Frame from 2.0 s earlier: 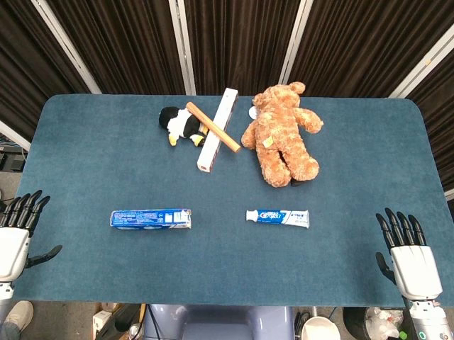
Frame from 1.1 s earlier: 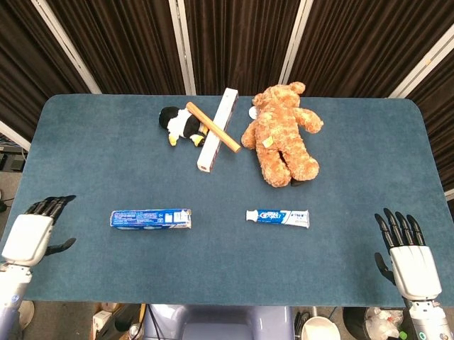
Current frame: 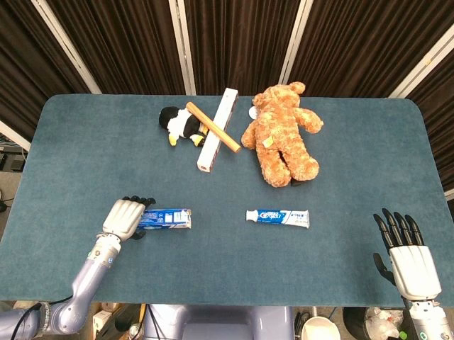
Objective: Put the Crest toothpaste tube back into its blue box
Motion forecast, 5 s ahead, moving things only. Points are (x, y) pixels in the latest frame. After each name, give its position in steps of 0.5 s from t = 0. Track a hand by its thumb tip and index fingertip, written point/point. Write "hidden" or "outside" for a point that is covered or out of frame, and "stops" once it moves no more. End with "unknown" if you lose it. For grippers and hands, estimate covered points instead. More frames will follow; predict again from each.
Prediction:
blue toothpaste box: (151, 219) (155, 217) (148, 201) (138, 195) (137, 193) (137, 192) (135, 190) (139, 191) (158, 186) (186, 179) (206, 173)
Crest toothpaste tube: (278, 217) (278, 217) (278, 217) (278, 217) (278, 217) (278, 218) (278, 218) (280, 217) (310, 195) (345, 167) (343, 165)
left robot hand: (145, 232)/(155, 201) (148, 229)/(156, 205) (140, 212)/(147, 189) (131, 205)/(135, 183) (130, 204)/(135, 181) (130, 203)/(135, 180) (129, 201)/(134, 178) (132, 202)/(137, 179) (151, 197)/(156, 174) (180, 189)/(184, 168) (199, 183)/(202, 163)
right robot hand: (375, 253)/(375, 214) (375, 254)/(375, 214) (361, 244)/(358, 205) (314, 228)/(304, 196) (297, 226)/(286, 195) (292, 226)/(282, 198) (288, 225)/(280, 204) (289, 225)/(282, 206) (321, 204)/(314, 185) (357, 177)/(351, 155) (357, 175)/(347, 153)

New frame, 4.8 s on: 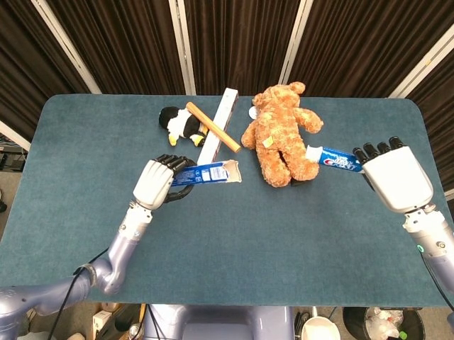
blue toothpaste box: (199, 175) (215, 171) (229, 172) (236, 171) (239, 170) (239, 172) (244, 174) (250, 174) (257, 174) (271, 175) (288, 175)
Crest toothpaste tube: (350, 162) (334, 169) (327, 170) (325, 173) (325, 176) (327, 175) (328, 173) (326, 172) (331, 171) (332, 172) (341, 171)
left robot hand: (193, 185)/(196, 165) (209, 181)/(211, 161) (221, 183)/(225, 162) (229, 182)/(233, 160) (231, 180)/(236, 158) (229, 182)/(236, 160) (233, 184)/(240, 161) (240, 183)/(246, 161) (246, 185)/(253, 161) (259, 186)/(268, 163) (276, 186)/(284, 163)
right robot hand: (362, 173)/(354, 150) (349, 179)/(338, 158) (343, 180)/(331, 159) (340, 183)/(327, 162) (339, 186)/(326, 165) (340, 185)/(327, 164) (342, 183)/(329, 162) (340, 182)/(328, 162) (344, 181)/(332, 160) (345, 181)/(333, 161) (352, 180)/(340, 160)

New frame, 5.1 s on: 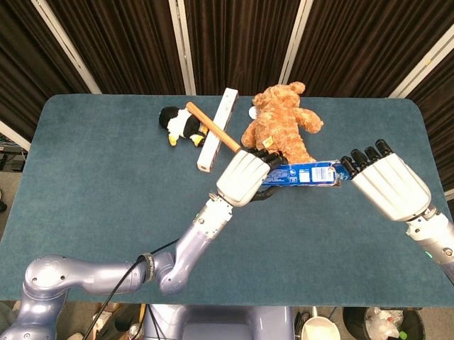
blue toothpaste box: (291, 175) (300, 176) (307, 178) (310, 177) (308, 174) (305, 171) (305, 173) (313, 175) (322, 181) (314, 177) (314, 177)
Crest toothpaste tube: (344, 171) (354, 173) (360, 174) (363, 172) (369, 167) (374, 162) (377, 160) (384, 159) (373, 175) (355, 174) (353, 174)
left robot hand: (279, 186)/(287, 162) (288, 188)/(296, 164) (294, 189)/(302, 165) (297, 190)/(303, 165) (294, 188)/(298, 162) (291, 186)/(292, 160) (289, 188)/(291, 162) (296, 190)/(300, 163) (306, 196)/(311, 169) (299, 191)/(302, 165) (299, 191)/(303, 165)
right robot hand: (355, 180)/(342, 159) (357, 183)/(344, 163) (359, 185)/(345, 166) (362, 185)/(348, 168) (367, 181)/(350, 159) (371, 178)/(347, 147) (376, 176)/(345, 140) (384, 175)/(350, 137) (389, 178)/(353, 136) stops

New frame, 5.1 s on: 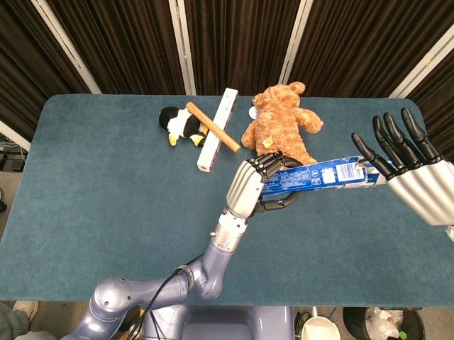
blue toothpaste box: (314, 177) (280, 164) (235, 150) (196, 147) (196, 150) (193, 157) (197, 152) (195, 159) (183, 183) (173, 198) (170, 207)
Crest toothpaste tube: (353, 174) (318, 157) (273, 137) (231, 128) (228, 131) (223, 142) (208, 145) (203, 154) (192, 180) (180, 196) (176, 206)
left robot hand: (299, 191)/(303, 165) (268, 180)/(269, 153) (230, 166)/(224, 140) (196, 166)/(182, 141) (196, 168)/(183, 144) (192, 177)/(180, 148) (196, 170)/(186, 146) (191, 175)/(184, 152) (176, 197)/(175, 175) (165, 209)/(168, 189) (158, 221)/(166, 195)
right robot hand: (389, 177)/(353, 134) (399, 172)/(366, 129) (402, 174)/(370, 128) (404, 174)/(373, 128) (404, 174)/(373, 128) (403, 174)/(373, 127) (401, 175)/(370, 129) (398, 177)/(366, 131) (399, 178)/(371, 131) (400, 178)/(376, 134) (401, 179)/(382, 137)

